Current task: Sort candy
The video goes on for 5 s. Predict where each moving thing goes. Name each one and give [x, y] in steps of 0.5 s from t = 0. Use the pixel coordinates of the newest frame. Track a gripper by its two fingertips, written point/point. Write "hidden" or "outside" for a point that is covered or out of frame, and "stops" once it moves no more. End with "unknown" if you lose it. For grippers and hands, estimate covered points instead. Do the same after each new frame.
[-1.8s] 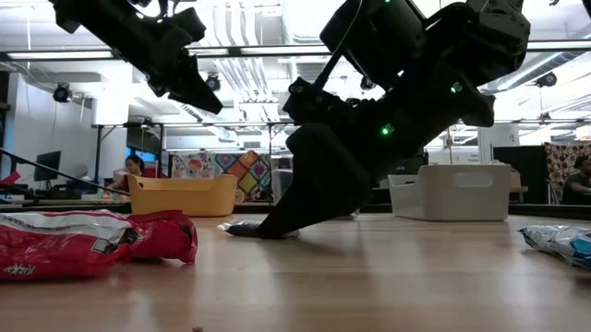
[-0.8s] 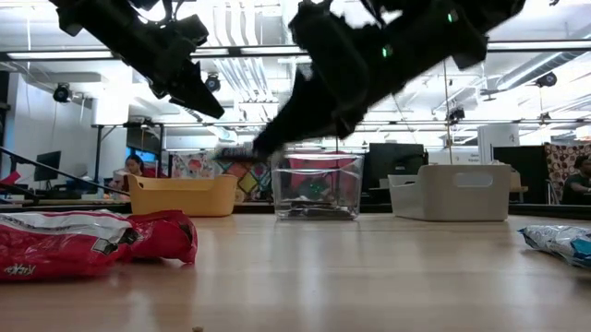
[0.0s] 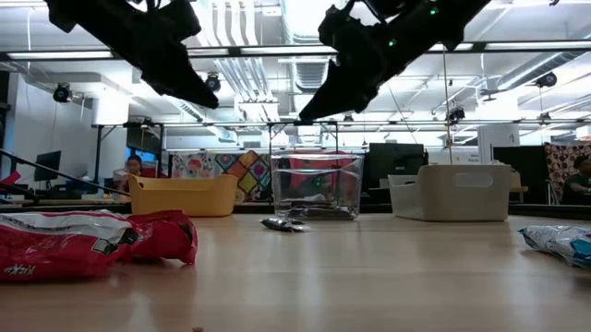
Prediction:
dark brown Hershey's bar: [284, 224] [284, 224] [284, 224] [281, 223] [275, 219] [269, 212] [264, 157] [302, 118] [320, 128] [325, 194] [325, 209]
robot's left gripper: [214, 105]/[214, 103] [246, 131]/[244, 131] [260, 174]/[260, 174] [258, 163]/[258, 163] [259, 149]/[259, 149] [241, 105]/[241, 105] [225, 95]/[225, 95] [214, 114]/[214, 114] [204, 110]/[204, 110] [190, 105]/[167, 92] [174, 147]/[132, 131]
robot's right gripper: [300, 116]/[301, 116] [310, 189]/[311, 189] [278, 208]/[279, 208] [275, 207]/[290, 205] [274, 243]/[290, 237] [278, 247]/[280, 246] [265, 171]/[265, 171] [304, 106]/[304, 106] [317, 133]/[320, 133] [305, 117]/[317, 118] [293, 84]/[303, 89]

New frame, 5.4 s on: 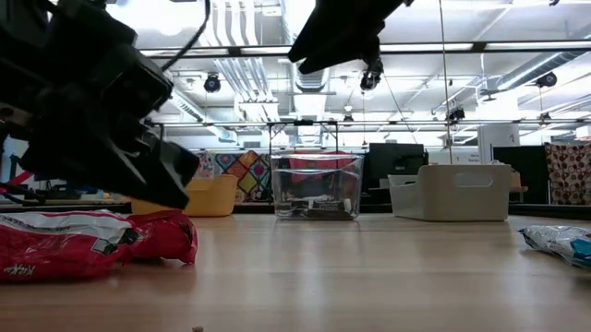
red KitKat bar: [144, 237] [144, 237] [152, 236] [203, 136] [258, 81] [259, 82] [262, 82] [310, 91] [373, 112] hidden hidden
robot's left gripper: [181, 205]/[144, 196] [176, 240]/[132, 230] [157, 236]/[152, 234] [211, 139]/[208, 138] [258, 78]/[257, 77] [261, 79]/[259, 78] [264, 81]/[260, 76] [266, 97]/[254, 84] [216, 136]/[211, 129] [178, 161]/[174, 158] [176, 164]/[172, 160]
robot's right gripper: [292, 61]/[301, 71] [294, 57]/[303, 68] [298, 62]/[307, 74] [287, 42]/[293, 56] [266, 54]/[274, 67] [267, 59]/[271, 66] [272, 56]/[272, 56] [307, 70]/[308, 70] [374, 83]/[374, 83] [418, 136]/[419, 136] [414, 147]/[424, 144]

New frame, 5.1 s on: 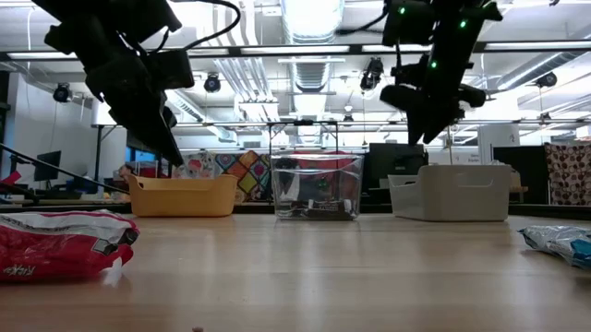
blue and white candy bar: [565, 244] [565, 244] [565, 244] [565, 244] [565, 244] [565, 244] [560, 242] [503, 215] [411, 169] [314, 127] [288, 105]
robot's left gripper: [178, 163]/[174, 159] [189, 151]/[184, 146] [191, 149]/[185, 145] [192, 148]/[185, 145] [187, 158]/[179, 156] [185, 163]/[177, 161] [186, 162]/[178, 161] [206, 140]/[198, 138] [222, 79]/[207, 69] [243, 75]/[216, 70] [266, 93]/[240, 91]
robot's right gripper: [412, 144]/[424, 142] [411, 121]/[421, 131] [526, 154]/[545, 166] [552, 177]/[575, 184] [576, 218]/outside [548, 235]/[588, 233] [559, 257]/outside [506, 255]/[518, 255] [399, 176]/[405, 178] [295, 129]/[298, 135] [257, 94]/[259, 103]

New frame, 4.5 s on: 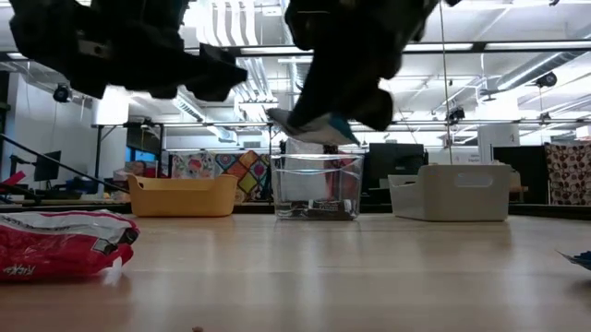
blue and white candy bar: [314, 127] [288, 105] [266, 97] [234, 108] [179, 133] [187, 144] [196, 161] hidden hidden hidden hidden
robot's left gripper: [243, 75]/[216, 70] [266, 93]/[240, 91] [253, 89]/[251, 89] [233, 88]/[233, 88] [175, 114]/[175, 114] [183, 129]/[183, 129] [191, 150]/[191, 150] [184, 146]/[188, 151] [128, 167]/[136, 169] [84, 194]/[91, 200] [89, 209]/[97, 215]
robot's right gripper: [295, 129]/[298, 135] [257, 94]/[259, 103] [255, 94]/[257, 103] [284, 86]/[290, 111] [309, 100]/[312, 116] [309, 107]/[311, 119] [308, 109]/[311, 121] [305, 108]/[308, 120] [304, 107]/[306, 119] [301, 105]/[304, 117] [300, 103]/[302, 116]

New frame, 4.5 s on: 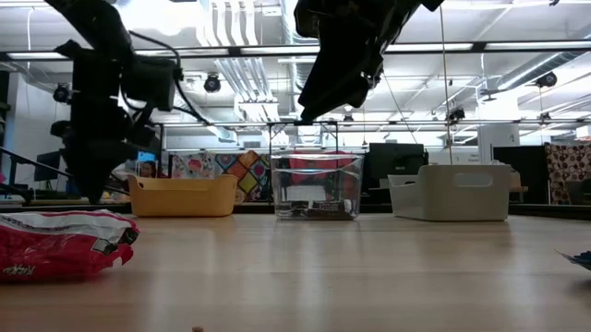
dark brown Hershey's bar: hidden hidden hidden [163, 184] [226, 113] [250, 98] [251, 98] [263, 105] [274, 112] [287, 131] [303, 169]
robot's left gripper: [84, 194]/[91, 200] [89, 209]/[97, 215] [88, 217]/[91, 219] [160, 189]/[160, 189] [227, 112]/[227, 111] [253, 94]/[252, 93] [255, 92]/[254, 91] [255, 94]/[252, 87] [219, 115]/[209, 101] [170, 152]/[161, 138] [147, 159]/[133, 144]
robot's right gripper: [301, 105]/[304, 117] [300, 103]/[302, 116] [300, 103]/[302, 116] [284, 96]/[286, 108] [247, 58]/[253, 68] [251, 65]/[257, 76] [256, 78]/[259, 82] [257, 79]/[257, 79] [256, 87]/[256, 87] [298, 116]/[298, 116] [318, 140]/[322, 140]

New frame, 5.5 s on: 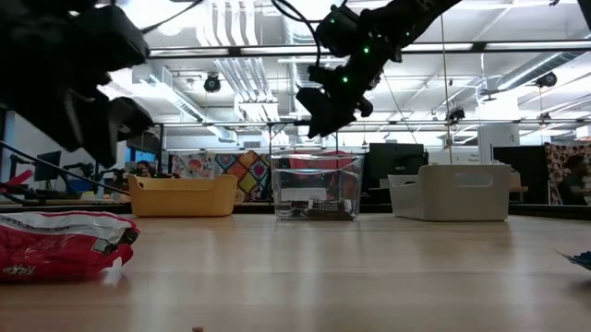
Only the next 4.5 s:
red KitKat bar: hidden hidden hidden hidden [121, 126] [196, 13] [232, 29] [239, 44] [246, 60] [251, 72]
robot's left gripper: [108, 163]/[80, 151] [36, 171]/outside [22, 251]/outside [15, 260]/outside [94, 131]/[92, 131] [183, 35]/[182, 35] [215, 51]/[214, 51] [216, 47]/[215, 46] [218, 51]/[211, 46] [199, 103]/[188, 98]
robot's right gripper: [311, 135]/[322, 134] [302, 117]/[312, 117] [297, 102]/[307, 104] [294, 97]/[304, 100] [282, 66]/[284, 77] outside outside/[231, 0] outside/[230, 2] outside/[230, 1] [252, 62]/[253, 63]

